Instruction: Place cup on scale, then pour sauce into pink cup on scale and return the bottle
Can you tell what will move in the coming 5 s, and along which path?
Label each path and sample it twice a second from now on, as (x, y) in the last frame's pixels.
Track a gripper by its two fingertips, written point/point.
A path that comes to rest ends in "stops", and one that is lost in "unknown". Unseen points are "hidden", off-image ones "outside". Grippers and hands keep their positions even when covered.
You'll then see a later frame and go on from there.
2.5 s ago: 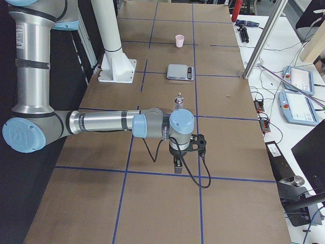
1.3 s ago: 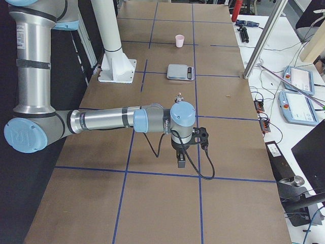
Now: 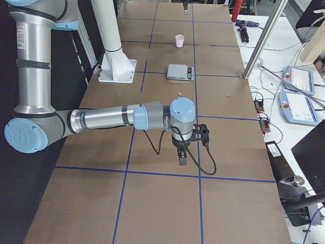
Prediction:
robot's left gripper: (186, 14)/(186, 17) (182, 23)/(183, 28) (181, 29)/(182, 33) (180, 32)/(180, 36) (180, 34)/(180, 39) (180, 35)/(181, 39) (180, 36)/(180, 39) (180, 37)/(180, 40) (180, 38)/(180, 38) (179, 32)/(179, 32) (179, 35)/(179, 35)
robot's right gripper: (180, 145)/(182, 163) (180, 145)/(182, 162) (181, 144)/(183, 162) (181, 144)/(183, 161) (181, 144)/(183, 161) (181, 144)/(183, 161) (181, 144)/(183, 161) (181, 144)/(183, 161) (181, 142)/(183, 160) (181, 138)/(183, 155) (178, 139)/(180, 157)

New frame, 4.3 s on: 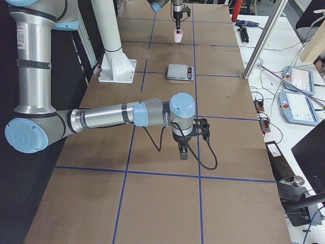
pink cup: (178, 36) (180, 36) (180, 44) (180, 54) (180, 63) stops
robot's left gripper: (179, 34)/(179, 34) (180, 32)/(180, 32) (177, 45)/(177, 45) (179, 56)/(179, 56) (179, 62)/(179, 62) (179, 62)/(179, 62) (178, 60)/(179, 62) (176, 52)/(179, 58) (180, 41)/(181, 47) (185, 25)/(185, 30) (192, 12)/(191, 19)
robot's right gripper: (181, 140)/(183, 158) (179, 138)/(182, 156) (178, 140)/(180, 157) (181, 137)/(183, 154) (181, 136)/(184, 153) (182, 135)/(185, 153) (182, 135)/(185, 152) (182, 132)/(185, 149) (175, 107)/(177, 122) (168, 84)/(169, 98) (162, 73)/(162, 86)

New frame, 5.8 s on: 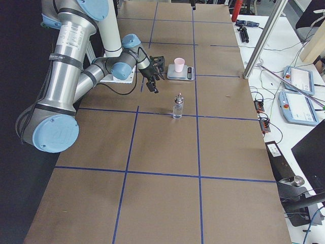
robot's left gripper: outside/(195, 7) outside outside outside outside outside outside stops
robot's right gripper: (158, 82)/(157, 93) (160, 80)/(160, 92) (165, 90)/(165, 102) (166, 93)/(167, 104) (166, 95)/(167, 106) (167, 96)/(168, 106) (168, 96)/(170, 106) (169, 100)/(171, 110) (172, 100)/(174, 109) (173, 103)/(175, 112) (176, 103)/(178, 112)

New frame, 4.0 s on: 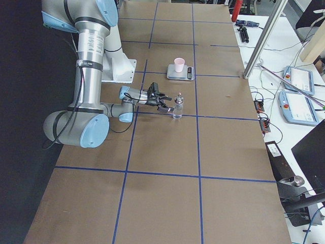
clear glass sauce bottle with metal spout: (178, 107) (178, 107) (178, 107) (178, 107) (178, 107) (178, 107) (178, 107) (178, 106) (179, 104) (181, 101) (183, 98)
robot's right gripper: (172, 100)/(174, 109) (173, 102)/(175, 112) (177, 103)/(178, 112) (178, 103)/(180, 112) (179, 103)/(181, 113) (180, 103)/(181, 112) (181, 102)/(182, 112) (181, 102)/(183, 112) (182, 103)/(184, 110) (185, 99)/(187, 106) (187, 96)/(189, 101)

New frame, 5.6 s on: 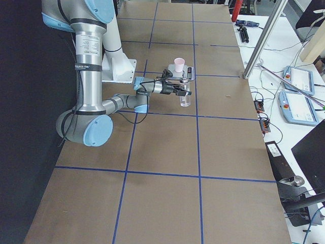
clear glass sauce bottle with metal spout: (185, 91) (186, 82) (188, 72) (189, 67) (191, 65) (191, 65) (190, 67) (189, 69) (188, 70) stops
robot's left gripper: outside outside outside outside outside stops
robot's right gripper: (188, 90)/(192, 93) (189, 86)/(193, 89) (191, 71)/(195, 73) (193, 69)/(196, 68) (195, 66)/(198, 64) (193, 66)/(197, 63) (192, 71)/(195, 67) (192, 71)/(194, 66) stops

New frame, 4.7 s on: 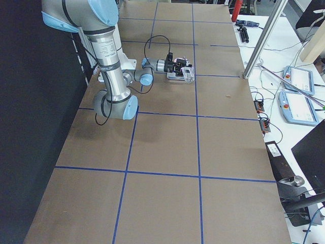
clear glass sauce bottle with metal spout: (187, 72) (186, 70) (185, 69) (185, 69) (185, 69) (185, 69) (185, 69) (185, 68) (186, 67) (186, 65) (185, 63)
robot's right gripper: (191, 73)/(192, 67) (191, 72)/(191, 65) (190, 71)/(190, 64) (190, 71)/(190, 64) (190, 71)/(190, 64) (190, 71)/(190, 64) (190, 71)/(190, 64) (190, 71)/(190, 63) (190, 69)/(190, 62) (190, 66)/(190, 59) (189, 63)/(191, 57)

